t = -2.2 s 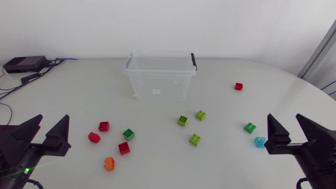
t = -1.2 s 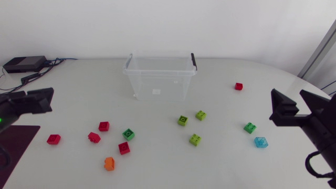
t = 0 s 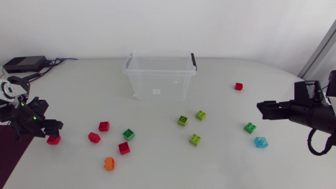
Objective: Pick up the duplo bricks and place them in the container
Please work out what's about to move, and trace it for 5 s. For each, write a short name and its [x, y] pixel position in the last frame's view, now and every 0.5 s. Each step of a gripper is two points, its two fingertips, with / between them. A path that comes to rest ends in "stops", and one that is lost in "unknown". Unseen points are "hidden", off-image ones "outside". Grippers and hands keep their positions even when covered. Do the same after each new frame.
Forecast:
red duplo brick: [54, 140] [58, 123] [77, 96] [117, 57] [146, 72] [172, 95] [177, 96] stops
red duplo brick: [239, 87] [239, 87] [239, 87] hidden [239, 87] [239, 87] [239, 87] [239, 88] [237, 68] hidden hidden
robot's left gripper: [47, 138]/[61, 138] [54, 139]/[62, 139] [74, 101]/[81, 102] [116, 57]/[123, 59] [130, 52]/[143, 55] [87, 54]/[106, 58] [79, 95]/[95, 102] [77, 104]/[93, 112] [75, 124]/[90, 134] [85, 133]/[99, 145] [94, 139]/[101, 144]
robot's right gripper: [253, 107]/[276, 107] [254, 108]/[277, 107] [237, 95]/[257, 96] [229, 94]/[247, 94] [228, 89]/[245, 90] [230, 85]/[246, 86] [232, 88]/[246, 90] [234, 88]/[239, 89] [237, 69]/[244, 70] [217, 53]/[224, 53] [192, 50]/[199, 50]

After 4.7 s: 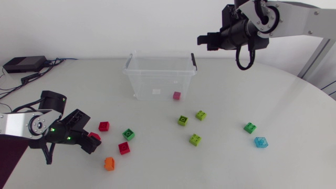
red duplo brick: hidden hidden [178, 70] [174, 82] stops
red duplo brick: [94, 138] [90, 131] [92, 108] [115, 71] [137, 80] [143, 91] [141, 88] stops
red duplo brick: [104, 126] [104, 126] [104, 126] [104, 126] [104, 126] [104, 126] [104, 126] [104, 126] [104, 126] [104, 125] [103, 111]
lime duplo brick: [201, 115] [201, 115] [201, 115] [201, 115] [201, 115] hidden hidden [202, 112] [200, 97] [191, 75] [182, 61]
robot's left gripper: [89, 136]/[102, 146] [93, 138]/[99, 142] [89, 111]/[96, 115] [114, 68]/[121, 70] [137, 58]/[143, 60] [113, 51]/[131, 59] [83, 93]/[99, 104] [97, 112]/[102, 131] [103, 114]/[103, 132] [108, 122]/[107, 131] [105, 111]/[105, 118]
robot's right gripper: [208, 50]/[216, 50] [183, 56]/[190, 56] [170, 62]/[184, 61] [191, 73]/[213, 68] [204, 113]/[222, 104] [200, 122]/[213, 112] [195, 121]/[206, 113] [200, 118]/[204, 114] [198, 104]/[203, 98] [188, 78]/[194, 74] [179, 65]/[184, 62]

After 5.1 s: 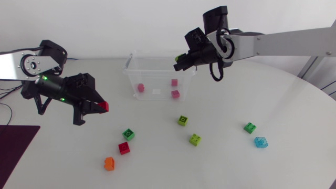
red duplo brick: [175, 94] [169, 93] [169, 93] [169, 93] [169, 93] [169, 93] [169, 93] [169, 93] [169, 93] [168, 94] [167, 95]
red duplo brick: [103, 107] [124, 68] [140, 65] [144, 91] [143, 91] stops
lime duplo brick: [180, 59] [175, 88] [175, 88] [176, 88] [175, 88] [175, 88] [175, 88] [175, 88] [175, 88] [174, 86] [173, 85]
green duplo brick: [250, 128] [250, 128] [250, 128] [250, 127] [250, 126] [250, 125] [247, 119] [229, 90] [192, 62] [185, 79] [178, 96]
orange duplo brick: [109, 164] [109, 164] [109, 164] [109, 164] [109, 164] [109, 164] [109, 164] [109, 162] [107, 154] [120, 112] [134, 69]
robot's left gripper: [106, 106]/[106, 113] [126, 60]/[130, 66] [141, 57]/[145, 62] [127, 46]/[142, 58] [104, 93]/[115, 114] [102, 132]/[107, 157] [108, 153]/[105, 180] [113, 159]/[111, 178] [111, 154]/[111, 162] [120, 113]/[123, 121] [132, 66]/[138, 70]
robot's right gripper: [177, 64]/[183, 61] [180, 65]/[197, 56] [215, 89]/[234, 80] [242, 111]/[261, 104] [244, 131]/[259, 122] [243, 133]/[252, 127] [245, 124]/[249, 119] [226, 97]/[231, 91] [189, 67]/[194, 63] [172, 65]/[180, 60] [179, 65]/[195, 54]

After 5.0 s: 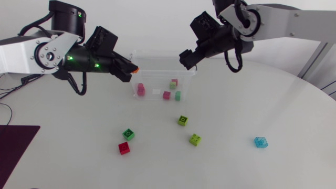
red duplo brick: [124, 148] [124, 148] [124, 148] [124, 148] [124, 148] [124, 148] [125, 128] [127, 102] [129, 77] [139, 82] [150, 87]
orange duplo brick: [134, 69] [144, 75] [154, 82] [162, 87] stops
translucent blue duplo brick: [261, 142] [261, 142] [261, 142] [261, 142] [261, 142] [248, 120] [224, 108] [197, 99] [170, 91] [167, 90] [163, 90]
robot's left gripper: [132, 66]/[138, 70] [139, 55]/[144, 58] [141, 51]/[155, 58] [113, 74]/[129, 87] [111, 126]/[120, 146] [117, 145]/[121, 167] [125, 145]/[127, 155] [123, 124]/[126, 131] [129, 78]/[134, 84] [141, 59]/[147, 62] [141, 56]/[155, 62]
robot's right gripper: [179, 65]/[195, 54] [217, 113]/[235, 101] [254, 137]/[277, 132] [251, 146]/[271, 146] [253, 142]/[261, 142] [241, 122]/[248, 120] [218, 92]/[225, 90] [179, 64]/[186, 62] [167, 65]/[182, 60] [177, 66]/[198, 58] [193, 128]/[209, 113]

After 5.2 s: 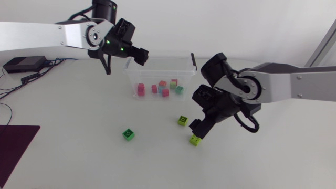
lime duplo brick: [195, 140] hidden hidden hidden hidden [182, 68] [178, 95] [178, 95] [178, 96] hidden hidden
green duplo brick: [129, 134] [129, 134] [129, 134] [129, 134] [128, 131] [128, 111] [131, 72] hidden hidden hidden [151, 94]
robot's left gripper: [132, 52]/[149, 60] [108, 70]/[126, 83] [113, 109]/[126, 126] [120, 128]/[130, 144] [126, 136]/[130, 142] [121, 122]/[125, 128] [128, 76]/[134, 81] [140, 56]/[146, 59] [140, 54]/[154, 62] [104, 52]/[123, 61] [88, 66]/[109, 78]
robot's right gripper: [193, 133]/[208, 118] [192, 147]/[202, 131] [193, 144]/[196, 138] [198, 122]/[202, 116] [188, 75]/[194, 71] [172, 58]/[178, 56] [166, 66]/[182, 60] [182, 90]/[199, 80] [182, 125]/[193, 111] [179, 129]/[187, 115] [181, 131]/[186, 118]

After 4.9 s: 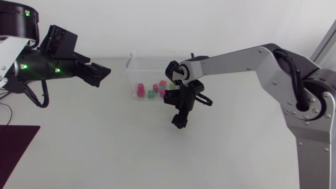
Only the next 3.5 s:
lime duplo brick: hidden hidden [182, 89] [181, 47] hidden hidden hidden [180, 85]
robot's left gripper: [91, 63]/[112, 75] [66, 75]/[92, 85] [47, 88]/[77, 96] [34, 99]/[66, 105] [35, 109]/[67, 113] [30, 113]/[63, 116] [33, 115]/[65, 118] [24, 118]/[58, 118]
robot's right gripper: [180, 131]/[186, 117] [185, 126]/[187, 121] [182, 97]/[185, 91] [177, 55]/[183, 50] [172, 52]/[177, 48] [173, 53]/[189, 44] [231, 36]/[260, 27] [272, 71]/[309, 65]

